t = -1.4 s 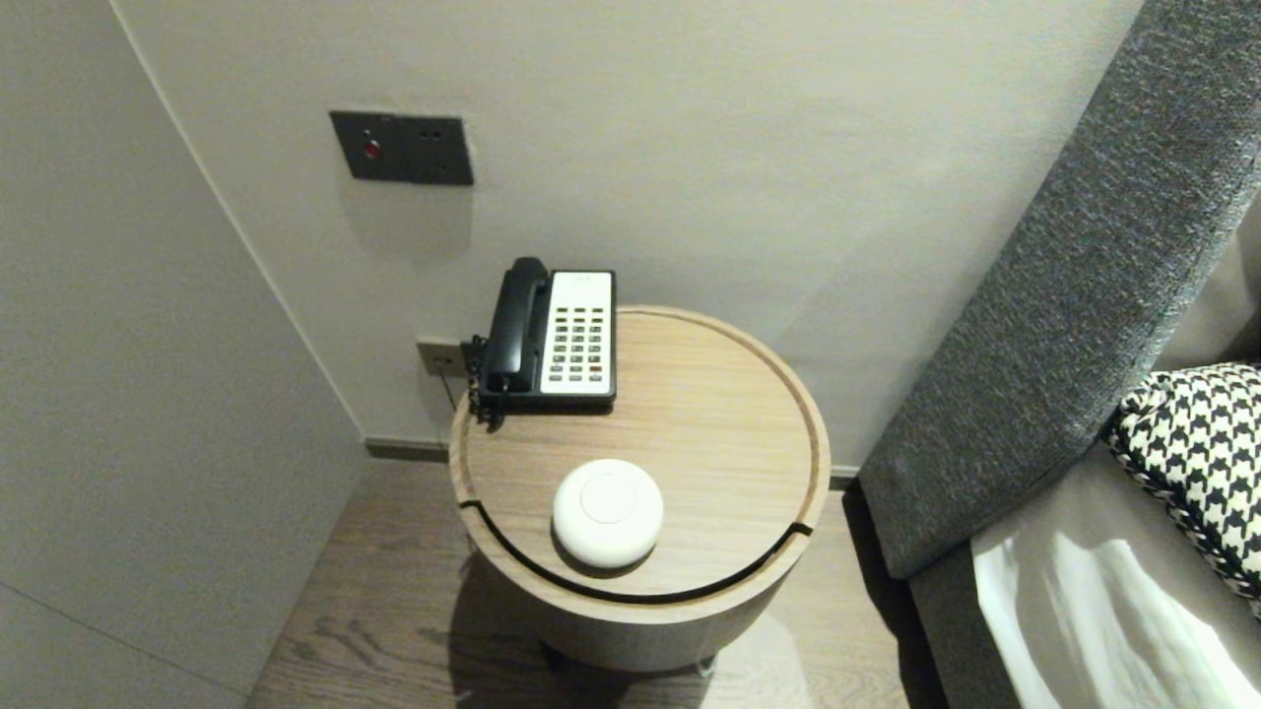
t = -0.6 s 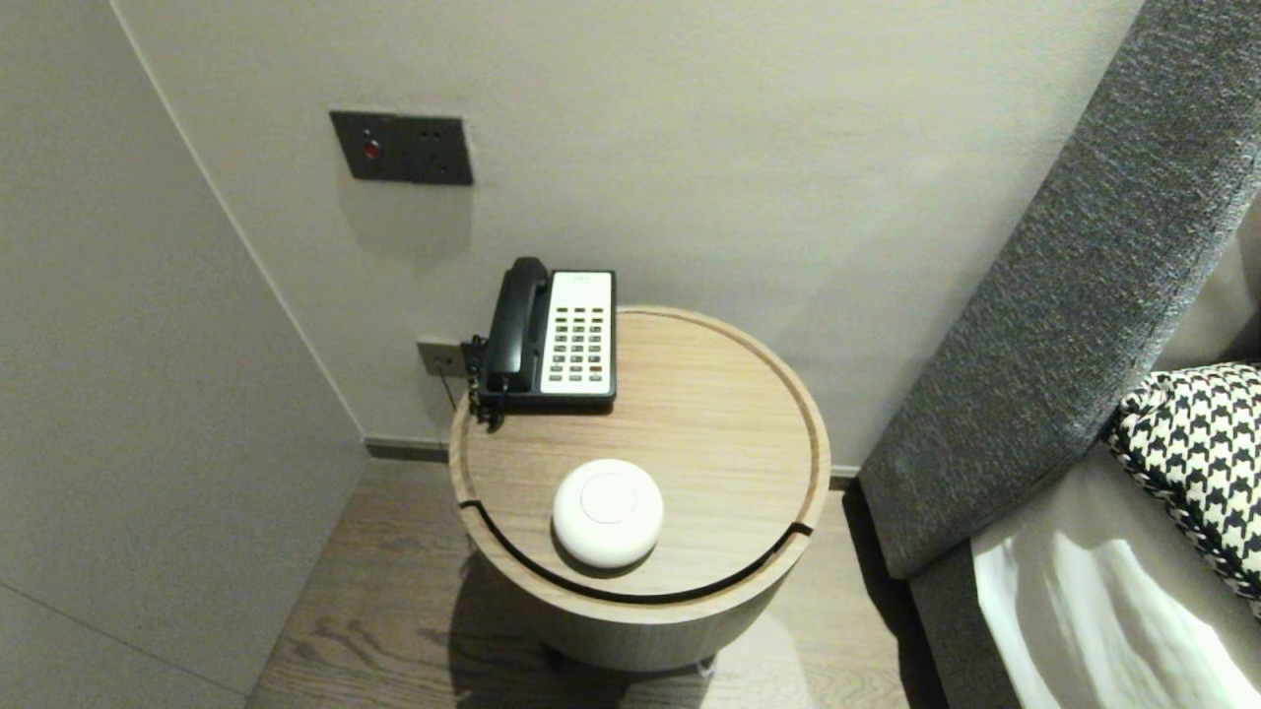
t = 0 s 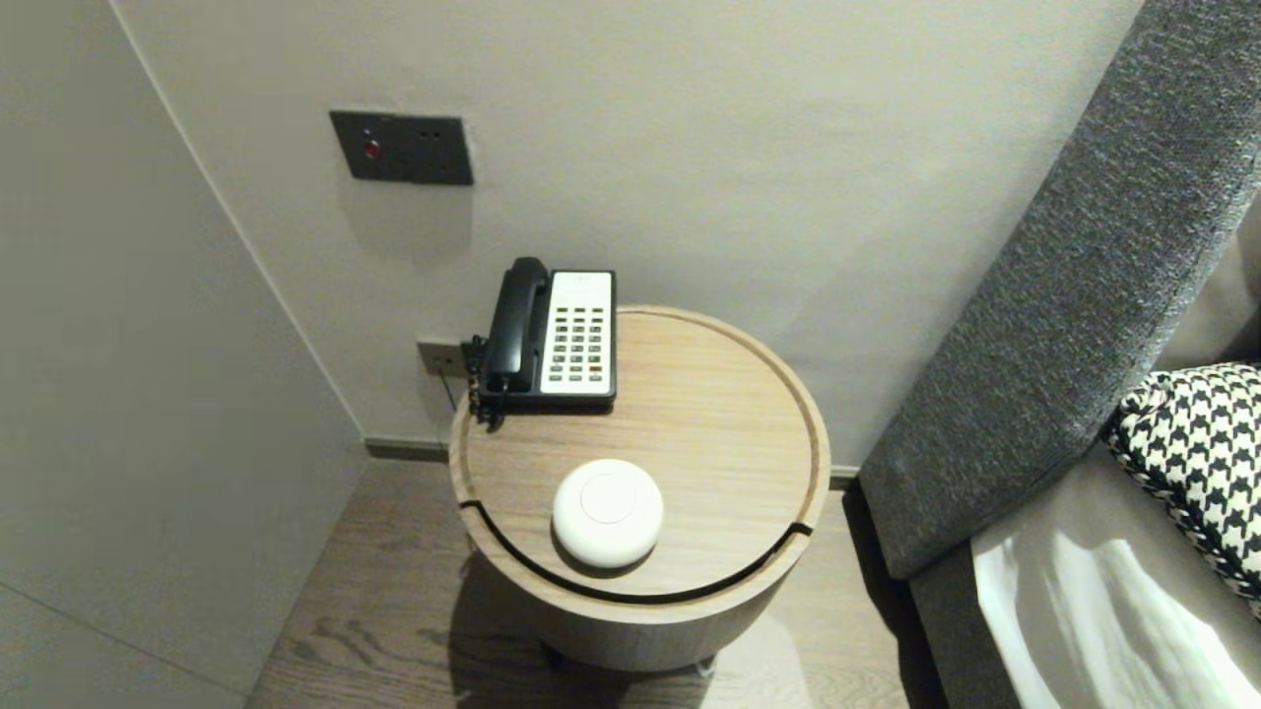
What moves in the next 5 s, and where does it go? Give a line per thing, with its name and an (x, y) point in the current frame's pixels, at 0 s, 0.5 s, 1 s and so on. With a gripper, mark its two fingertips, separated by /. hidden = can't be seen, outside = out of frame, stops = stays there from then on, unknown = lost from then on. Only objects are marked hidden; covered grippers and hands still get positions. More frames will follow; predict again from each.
curved wooden drawer: (634, 540) (634, 540) (634, 540) (634, 540) (634, 540) (634, 540) (634, 540) (634, 540) (634, 540) (634, 543) (634, 569)
robot's left gripper: outside outside outside outside (286, 485)/(288, 484) (475, 483)/(478, 483) (506, 510)/(508, 510) (510, 532)/(512, 531) (507, 546)/(509, 546) (509, 554)/(511, 554) (510, 574)/(512, 574)

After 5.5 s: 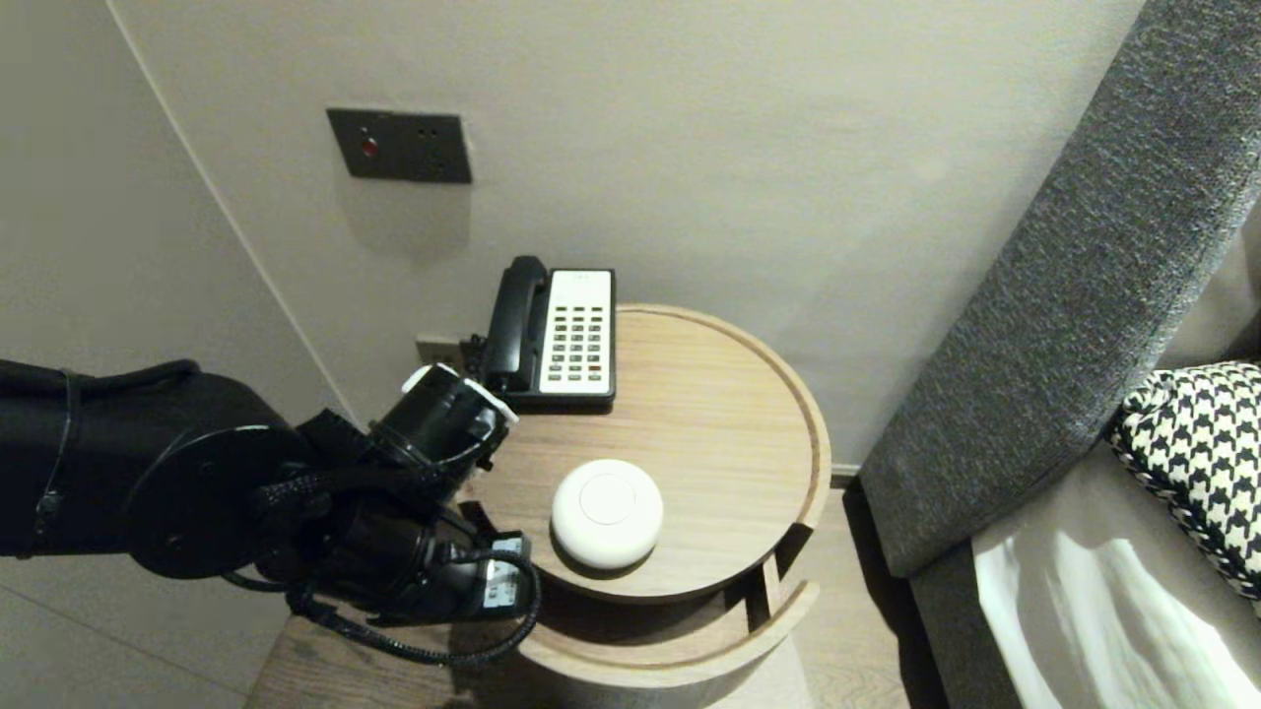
curved wooden drawer: (633, 589) (631, 637) (629, 672) (628, 698) stops
robot's left gripper: (506, 605)/(508, 605) (501, 656)/(503, 656) (493, 701)/(496, 701) outside outside outside (508, 652)/(510, 653) (533, 479)/(542, 479) (523, 476)/(598, 477) (543, 484)/(642, 493) (542, 482)/(647, 495)

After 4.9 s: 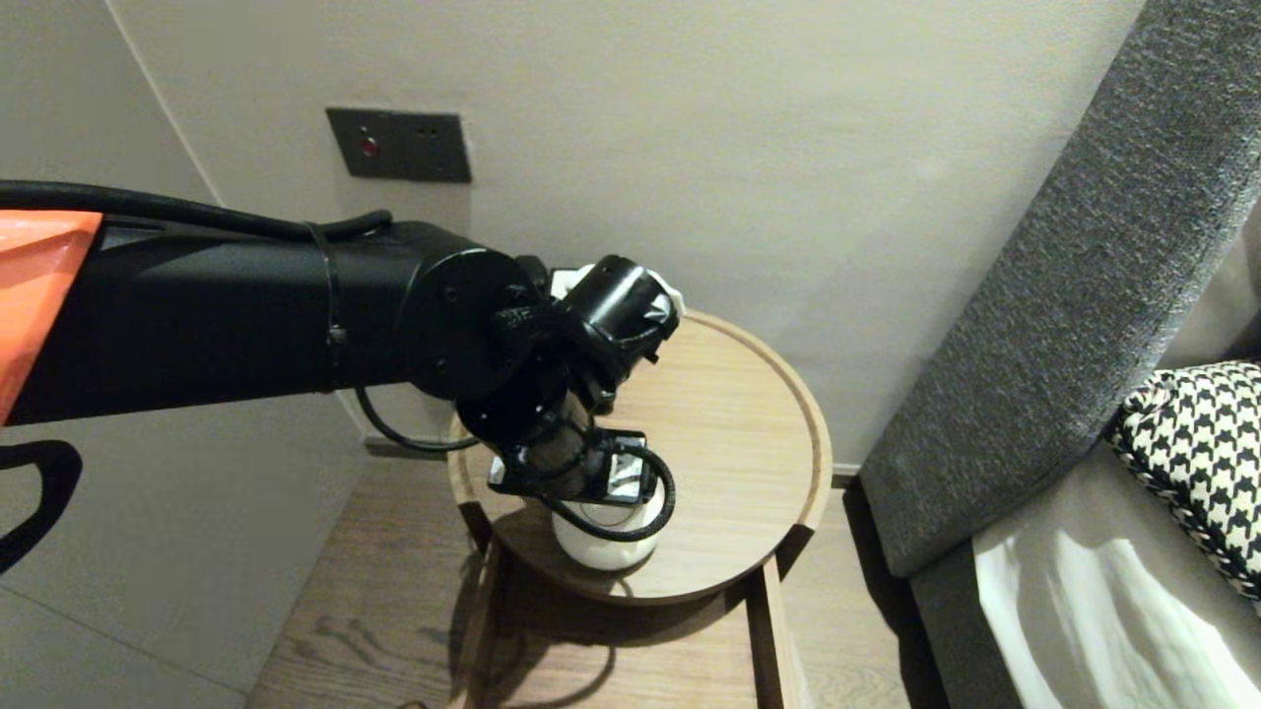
round white device: (607, 514) (605, 514) (602, 515) (601, 517) (601, 520) (600, 519) (599, 511) (595, 523) (587, 573) hidden hidden
robot's left gripper: (541, 483)/(645, 495) (549, 486)/(656, 500) (550, 494)/(659, 509) (550, 499)/(660, 515) (549, 504)/(660, 521) (554, 504)/(656, 519) (555, 491)/(658, 505) (549, 490)/(657, 505) (534, 574)/(653, 610) (535, 654)/(658, 706) (543, 679)/outside

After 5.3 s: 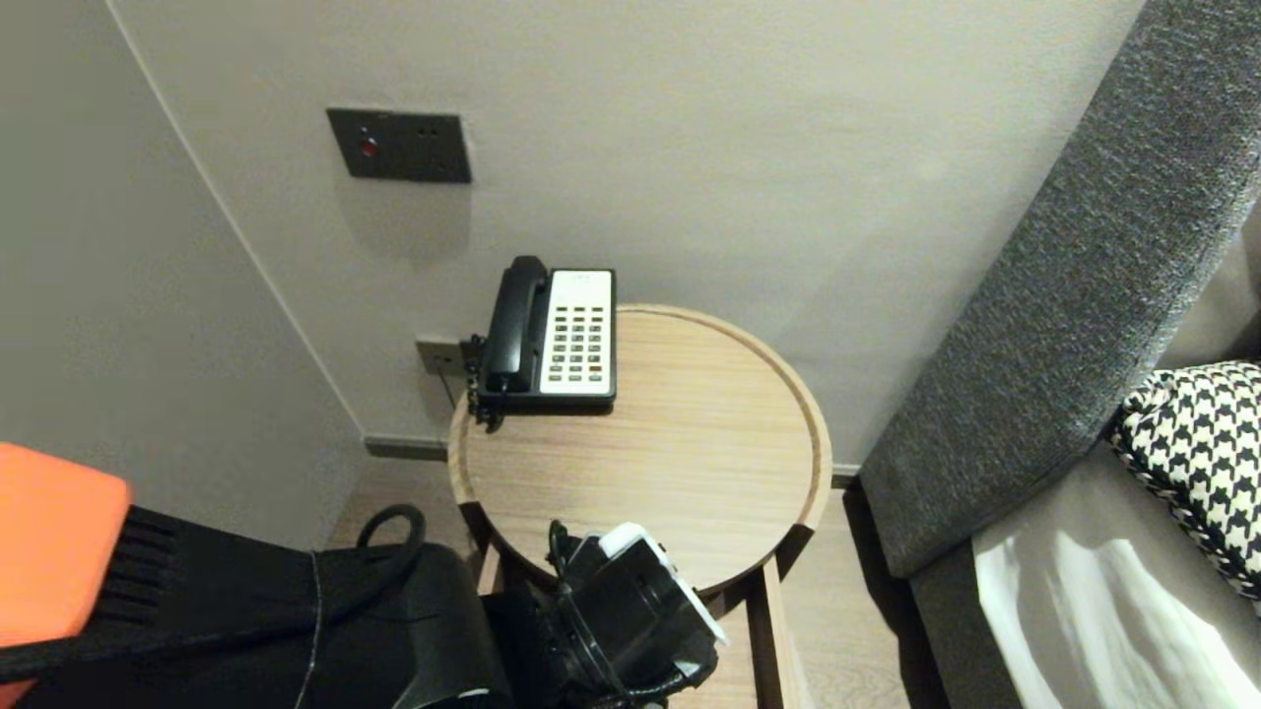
robot's left gripper: (552, 688)/outside (563, 686)/outside (557, 676)/(657, 705) (559, 670)/(657, 696) (553, 665)/(662, 694) (561, 661)/(676, 692) (550, 650)/(670, 684) (534, 649)/(608, 670) outside outside outside

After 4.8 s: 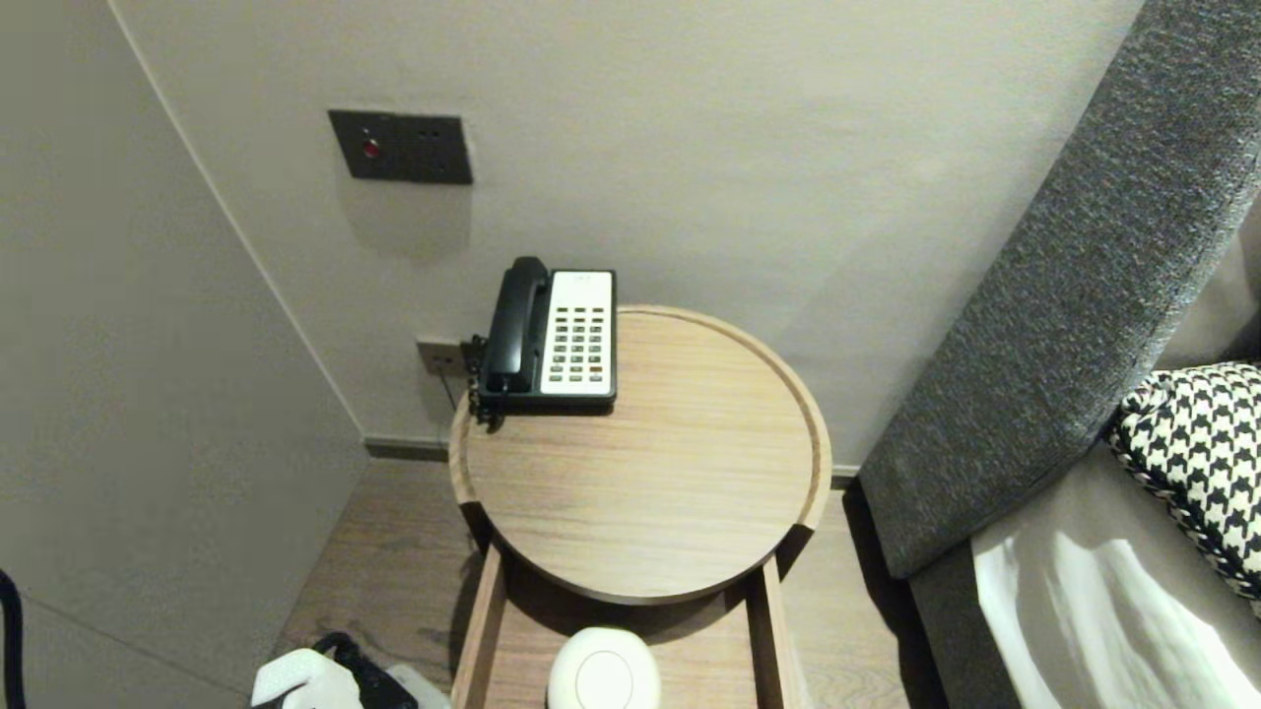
round white device: (605, 681) (605, 681) (605, 681) (605, 681) (605, 661) (608, 624) hidden hidden hidden hidden hidden
curved wooden drawer: (628, 705) (628, 705) (628, 705) (628, 705) (628, 683) (630, 635) (633, 582) (634, 542) stops
robot's left gripper: outside outside outside outside outside outside (512, 640)/(514, 641) (523, 591)/(525, 591) (520, 580)/(522, 580) (492, 650)/(494, 651) outside

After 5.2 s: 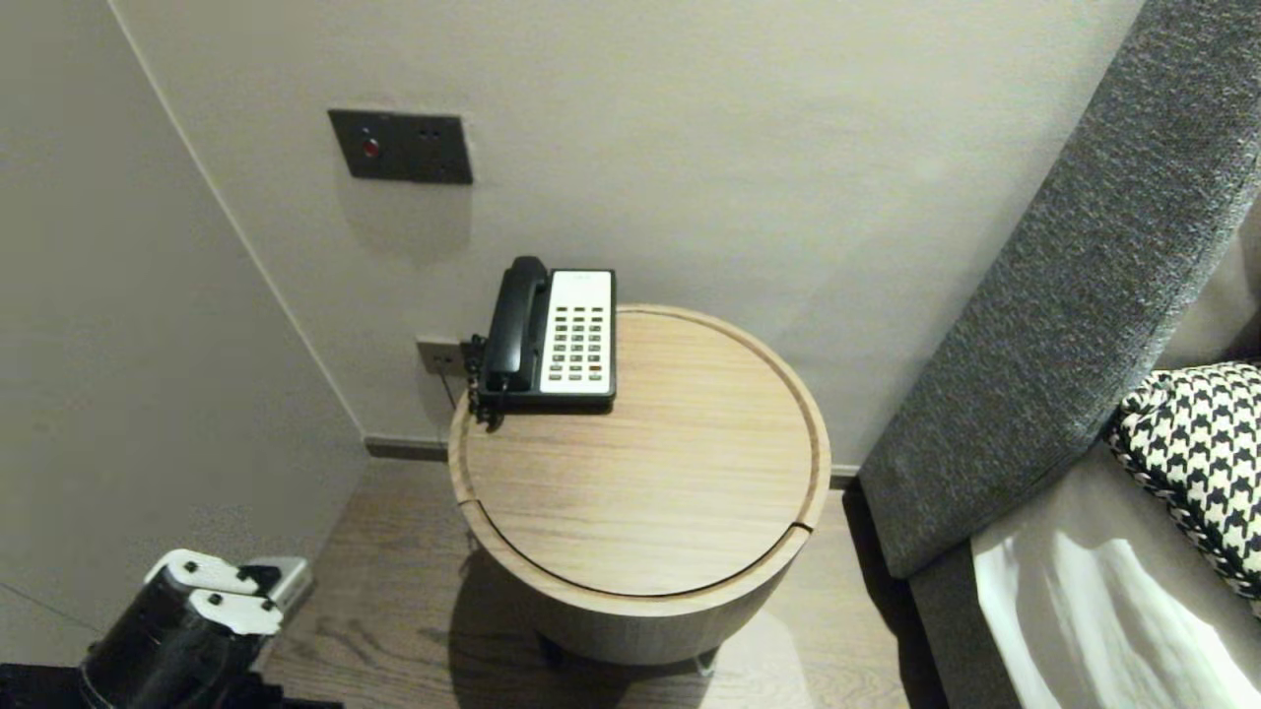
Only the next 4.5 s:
robot's left gripper: outside (214, 654)/(217, 653) (134, 568)/(137, 568) outside outside outside outside outside outside outside

